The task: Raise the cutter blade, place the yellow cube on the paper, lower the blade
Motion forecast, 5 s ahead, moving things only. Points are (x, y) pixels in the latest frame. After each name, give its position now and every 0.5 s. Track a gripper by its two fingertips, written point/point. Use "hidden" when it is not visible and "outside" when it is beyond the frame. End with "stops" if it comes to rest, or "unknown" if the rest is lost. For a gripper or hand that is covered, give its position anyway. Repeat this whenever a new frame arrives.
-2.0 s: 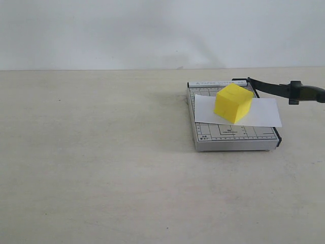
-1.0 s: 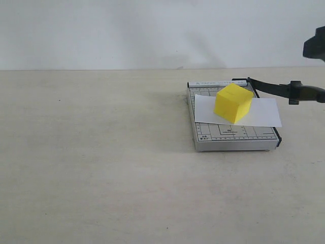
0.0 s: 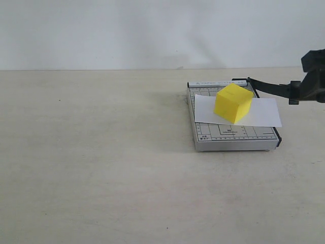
black paper cutter blade arm: (290, 91) (290, 91) (290, 91) (288, 108) (287, 123) (286, 129) (286, 133) stops
robot's right gripper: (317, 80)/outside (317, 88)/outside outside (322, 119)/outside (319, 148)/outside (320, 157)/outside (317, 165)/outside (317, 165)/outside (309, 188)/outside outside outside

